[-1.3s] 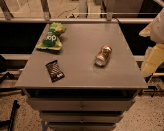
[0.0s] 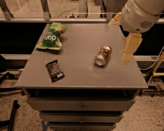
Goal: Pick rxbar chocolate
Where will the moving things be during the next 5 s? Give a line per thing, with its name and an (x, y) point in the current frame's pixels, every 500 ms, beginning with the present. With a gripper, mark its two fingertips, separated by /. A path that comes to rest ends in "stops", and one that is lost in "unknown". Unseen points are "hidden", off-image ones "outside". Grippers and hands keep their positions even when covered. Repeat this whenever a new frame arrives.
robot gripper: (108, 24)/(124, 64) (84, 18)/(107, 56) (46, 13)/(82, 49) (43, 13)/(80, 48) (39, 24)/(78, 51) (35, 39)/(74, 54) (29, 49)/(68, 57) (28, 60)/(66, 61) (33, 65)/(69, 66) (39, 69)/(66, 69) (44, 69)/(61, 70)

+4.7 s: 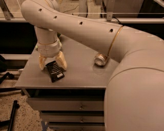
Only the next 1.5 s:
black chocolate RXBAR: (55, 71) (52, 72) (54, 64) (56, 56)
robot gripper: (42, 70)/(66, 70) (44, 69)/(59, 69) (48, 61)/(60, 62) (51, 52)/(63, 54)

